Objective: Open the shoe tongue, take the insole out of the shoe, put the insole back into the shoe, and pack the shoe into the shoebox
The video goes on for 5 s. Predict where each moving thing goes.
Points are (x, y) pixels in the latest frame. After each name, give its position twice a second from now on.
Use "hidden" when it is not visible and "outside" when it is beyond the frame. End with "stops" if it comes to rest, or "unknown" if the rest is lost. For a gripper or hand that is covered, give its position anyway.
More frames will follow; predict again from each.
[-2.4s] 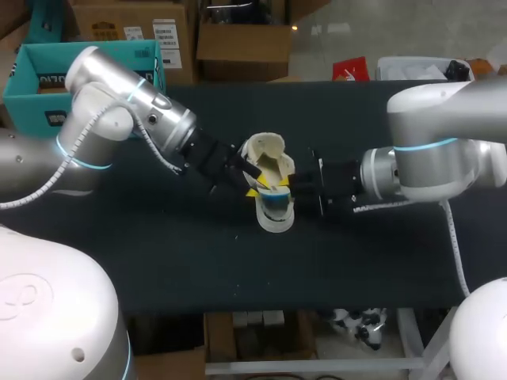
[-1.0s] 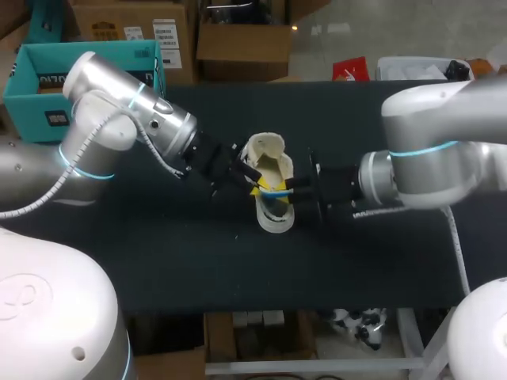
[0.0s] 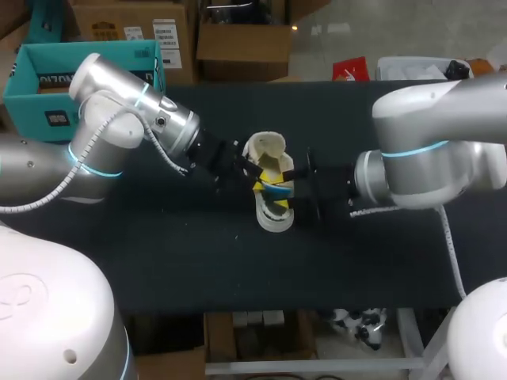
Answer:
robot's left gripper: (266, 182) (266, 183) (267, 185) (265, 184) (265, 187) (268, 188) (248, 173) (227, 164) (227, 158) (226, 153) (223, 150)
robot's right gripper: (280, 194) (280, 194) (281, 194) (279, 192) (279, 195) (282, 198) (282, 204) (286, 202) (276, 202) (275, 210) (282, 202)

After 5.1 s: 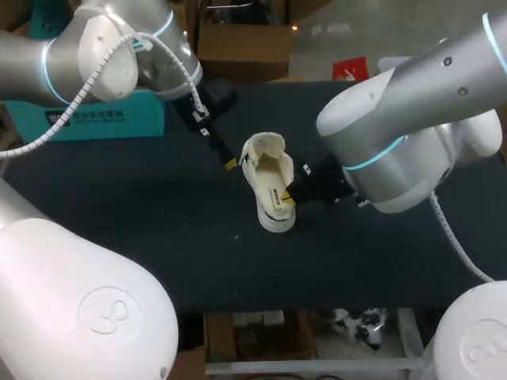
white canvas shoe: (270, 181) (270, 181) (270, 181) (270, 181) (270, 181) (270, 181) (270, 181) (270, 181) (272, 179) (255, 149) (233, 112)
white insole with blue underside: (272, 186) (272, 186) (272, 186) (272, 186) (272, 186) (272, 186) (272, 186) (272, 186) (272, 184) (251, 154) (225, 117)
robot's left gripper: (222, 150) (223, 148) (229, 152) (240, 154) (242, 159) (245, 169) (245, 170) (252, 168) (255, 165) (245, 137) (236, 91)
robot's right gripper: (288, 199) (319, 182) (340, 173) (344, 166) (345, 168) (347, 166) (347, 165) (349, 165) (349, 165) (357, 162) (357, 159)

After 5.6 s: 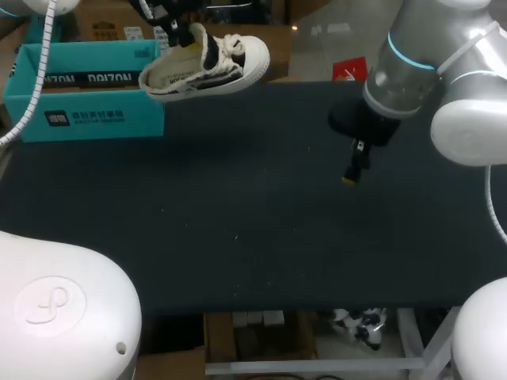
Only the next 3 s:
white canvas shoe: (206, 67) (149, 59) (92, 51) (76, 52) (83, 64) (92, 78) (95, 86)
white insole with blue underside: (193, 73) (136, 65) (80, 57) (64, 58) (72, 70) (81, 84) (84, 91)
robot's left gripper: (194, 41) (116, 15) (70, 20) (62, 23) (69, 40) (86, 59) (88, 71)
robot's right gripper: (354, 160) (348, 158) (334, 155) (330, 152) stops

